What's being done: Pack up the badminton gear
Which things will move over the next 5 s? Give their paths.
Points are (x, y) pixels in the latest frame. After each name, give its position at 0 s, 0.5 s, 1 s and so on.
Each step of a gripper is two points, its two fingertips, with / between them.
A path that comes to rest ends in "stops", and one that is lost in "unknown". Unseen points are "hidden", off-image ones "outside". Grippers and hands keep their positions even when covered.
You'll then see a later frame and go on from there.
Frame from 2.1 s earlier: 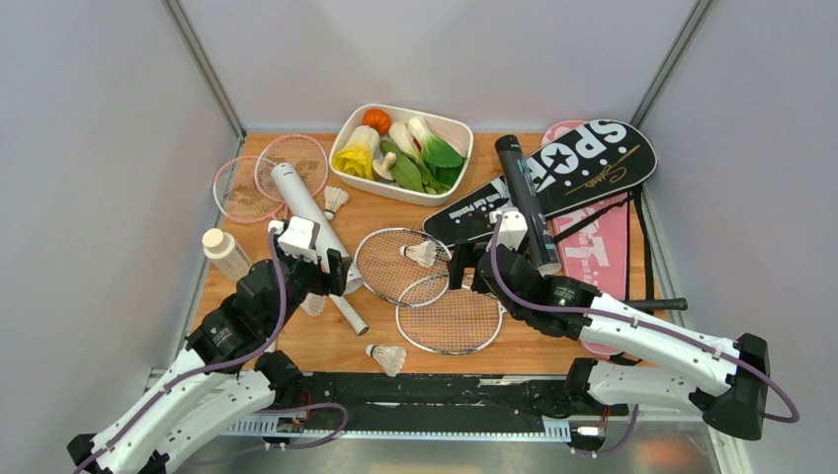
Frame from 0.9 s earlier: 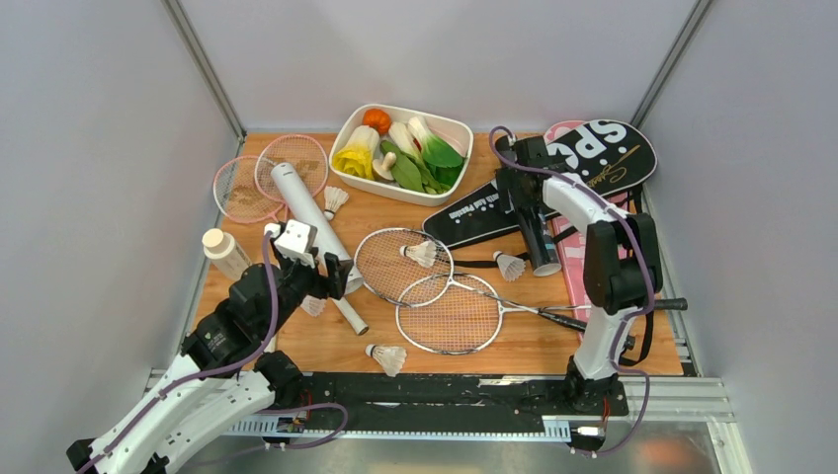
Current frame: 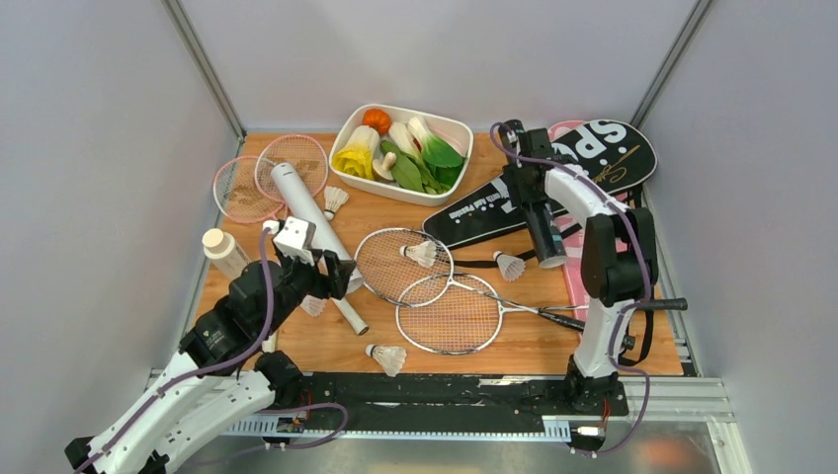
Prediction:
black shuttlecock tube: (532, 194) (484, 214) (435, 234) (433, 240) (432, 241) (431, 240) (430, 243) stops
translucent round tube lid: (554, 261) (468, 238) (382, 215) (377, 222) (376, 224) (372, 223) (370, 226) (368, 232) stops
robot's left gripper: (325, 251)/(355, 260) (334, 201)/(358, 209) (355, 210)/(369, 221) (377, 232)/(389, 244) (385, 237)/(385, 237) (381, 239)/(381, 239) (354, 224)/(354, 224) (358, 225)/(370, 239) (374, 235)/(390, 249) (381, 243)/(381, 243) (374, 233)/(374, 233)
robot's right gripper: (520, 203)/(544, 196) (457, 218)/(476, 194) (458, 262)/(469, 230) (452, 270)/(460, 237) (454, 270)/(462, 238) stops

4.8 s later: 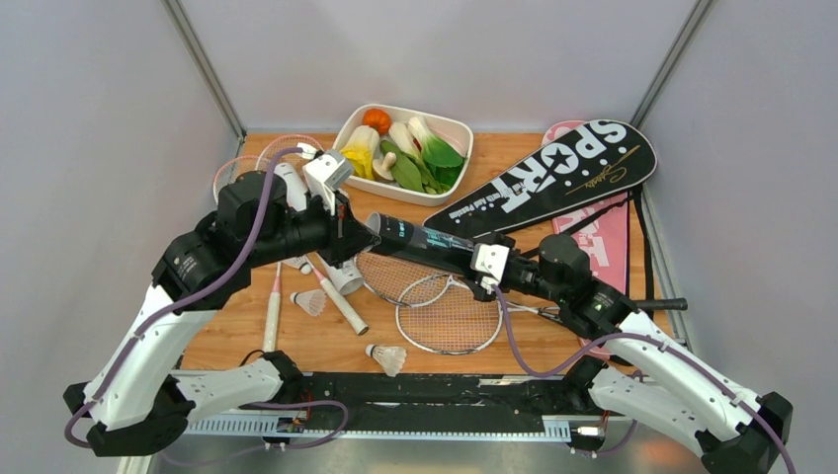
black shuttlecock tube: (429, 247) (429, 250) (429, 253) (429, 259) (429, 263) (436, 256) (435, 265) (437, 271) (441, 276) (444, 274) (444, 262)
translucent round tube lid: (372, 233) (370, 235) (369, 239) (368, 247) (368, 252) (370, 244) (366, 256) (367, 263) (371, 269) (371, 261) (357, 238)
robot's left gripper: (379, 236)/(379, 236) (361, 221)/(361, 221) (363, 224)/(375, 234) (362, 254)/(375, 267) (373, 265)/(373, 265) (354, 234)/(354, 234) (344, 232)/(363, 247) (356, 245)/(369, 255) (373, 258)/(373, 258) (367, 255)/(367, 255) (344, 219)/(344, 219)
robot's right gripper: (459, 275)/(468, 243) (461, 273)/(470, 241) (460, 279)/(467, 247) (455, 284)/(460, 251) (458, 289)/(463, 256) (463, 281)/(468, 248) (460, 288)/(463, 254) (460, 292)/(462, 258) (463, 301)/(463, 266) (466, 300)/(467, 265) (472, 290)/(476, 255)

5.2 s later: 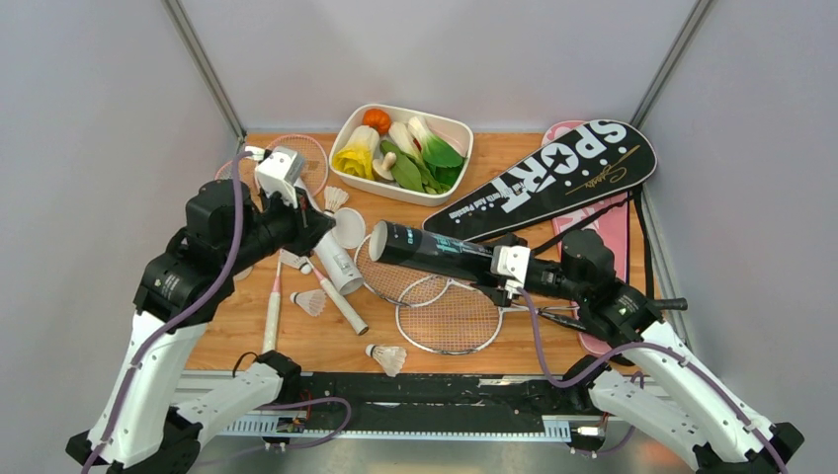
black shuttlecock tube: (444, 255) (466, 222) (507, 208) (521, 207) (538, 206) (557, 199) (559, 198) (539, 206) (499, 217) (447, 235) (439, 247)
translucent round tube lid: (347, 228) (369, 236) (387, 251) (386, 261) (384, 262) hidden hidden hidden (377, 271) stops
white feather shuttlecock: hidden (419, 253) (419, 253) (419, 253) (419, 253) hidden hidden hidden hidden (357, 187) (357, 204)
robot's left gripper: (336, 219)/(336, 219) (358, 234)/(358, 234) (375, 248)/(375, 248) (378, 233)/(390, 236) (414, 232)/(419, 246) (435, 263)/(431, 278) (427, 268)/(424, 276) (434, 241)/(434, 241) (374, 161)/(374, 161) (341, 164)/(341, 164) (343, 186)/(343, 186)
robot's right gripper: (471, 282)/(478, 248) (478, 253)/(497, 223) (496, 237)/(523, 212) (501, 233)/(530, 213) (513, 231)/(543, 212) (531, 223)/(564, 206) (533, 222)/(567, 205) (523, 225)/(555, 207) (495, 243)/(521, 220) (463, 274)/(475, 244) (455, 277)/(466, 245)

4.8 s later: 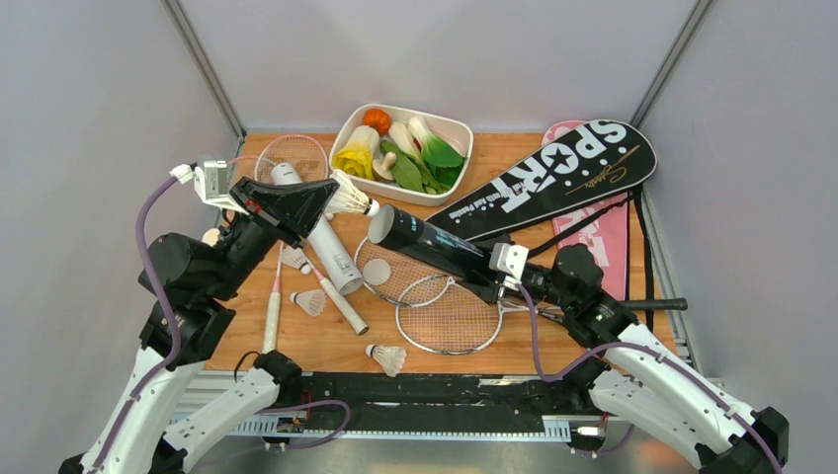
black shuttlecock tube: (440, 249) (437, 245) (455, 233) (472, 222) (489, 210) (512, 211) (536, 212) (549, 214) (547, 216) (528, 219) (492, 227)
white feather shuttlecock: (351, 198) (370, 217) (401, 189) (431, 160) (461, 132) (495, 128) (528, 125) (546, 125) (542, 126) (514, 139) (460, 173)
robot's left gripper: (338, 178)/(338, 178) (363, 197)/(363, 197) (378, 207)/(383, 214) (351, 212)/(365, 227) (362, 262)/(379, 279) (385, 289)/(401, 309) (392, 330)/(406, 346) (384, 347)/(396, 359) (382, 351)/(382, 352) (386, 307)/(386, 307) (336, 230)/(336, 230)
robot's right gripper: (456, 279)/(466, 247) (453, 276)/(463, 244) (451, 273)/(461, 241) (451, 267)/(465, 237) (473, 237)/(496, 213) (501, 228)/(531, 209) (517, 230)/(548, 212) (522, 235)/(553, 217) (521, 236)/(552, 218) (511, 242)/(540, 222) (485, 269)/(506, 239)

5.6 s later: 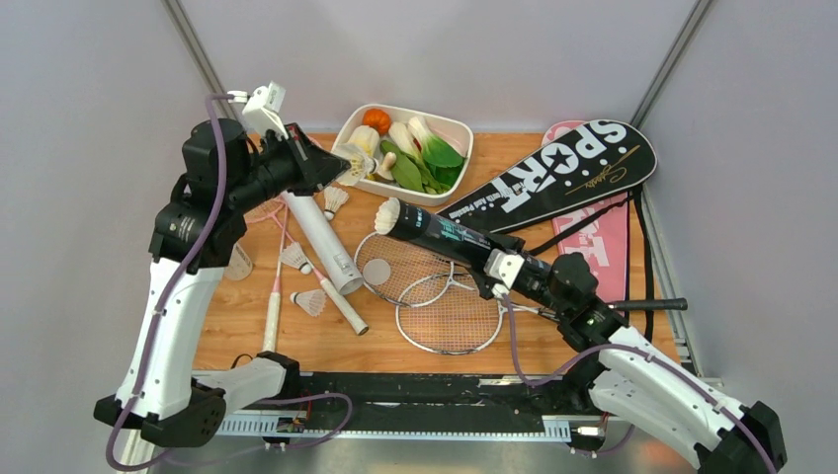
black shuttlecock tube: (445, 238) (452, 232) (458, 227) (452, 232) (445, 238) (437, 243) (436, 244) (436, 244) (432, 244) (433, 241) (436, 237)
white feather shuttlecock: (390, 217) (396, 209) (402, 201) (395, 210) (386, 219) (378, 227) (377, 229) (378, 229) (376, 230) (378, 224) (382, 216)
white feather shuttlecock: (356, 165) (370, 181) (383, 197) (381, 207) (375, 216) (369, 226) (368, 228) (371, 228) (372, 229) (374, 222) (378, 213)
robot's left gripper: (351, 163)/(351, 163) (367, 177)/(367, 177) (380, 196)/(380, 196) (388, 210)/(389, 209) (382, 221)/(391, 223) (356, 205)/(370, 209) (345, 199)/(356, 201) (367, 213)/(367, 213) (398, 230)/(398, 230) (375, 214)/(384, 218) (329, 177)/(348, 180)
robot's right gripper: (465, 263)/(479, 234) (470, 247)/(485, 219) (467, 248)/(482, 219) (461, 255)/(472, 224) (454, 264)/(463, 234) stops

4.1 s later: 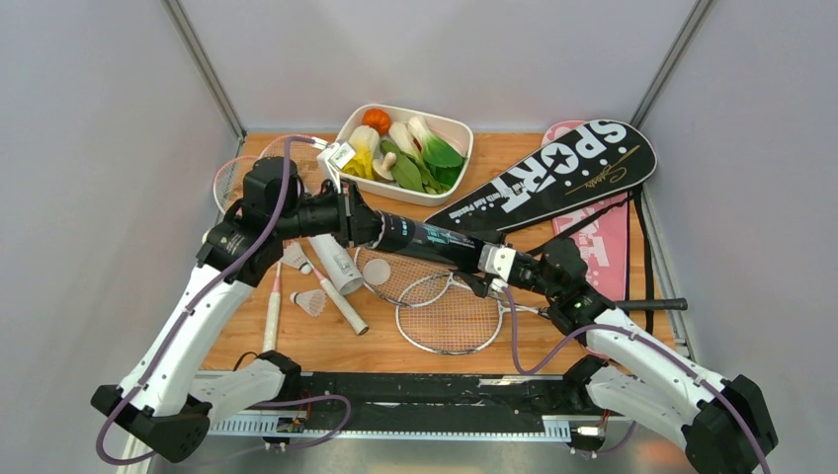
black shuttlecock tube: (431, 244) (434, 240) (440, 233) (454, 233) (466, 234) (465, 237) (467, 240) (467, 241) (465, 242) (458, 240) (447, 236)
white feather shuttlecock: (376, 230) (379, 222) (386, 209) (404, 205) (418, 203) (414, 211) (415, 215) (414, 218) (412, 219) (406, 214) (396, 198)
white feather shuttlecock: (372, 229) (375, 220) (382, 206) (399, 201) (413, 200) (409, 208) (409, 213) (409, 215) (407, 216) (401, 211) (391, 195)
white feather shuttlecock: hidden hidden (334, 202) (334, 202) (334, 202) (334, 202) (334, 202) (334, 202) (335, 201) (330, 186) (330, 155)
robot's left gripper: (397, 230)/(398, 230) (366, 207)/(376, 211) (317, 169)/(338, 170) (333, 176)/(350, 176) (309, 172)/(322, 170) (323, 180)/(336, 175) (316, 182)/(339, 187) (322, 200)/(344, 209) (330, 202)/(341, 207) (327, 186)/(338, 188) (332, 138)/(344, 138)
robot's right gripper: (449, 266)/(458, 235) (449, 266)/(458, 235) (453, 259)/(465, 229) (463, 254)/(482, 223) (464, 259)/(481, 228) (464, 263)/(481, 231) (464, 265)/(480, 232) (465, 264)/(482, 232) (464, 265)/(480, 232) (459, 265)/(474, 233) (445, 263)/(459, 232)

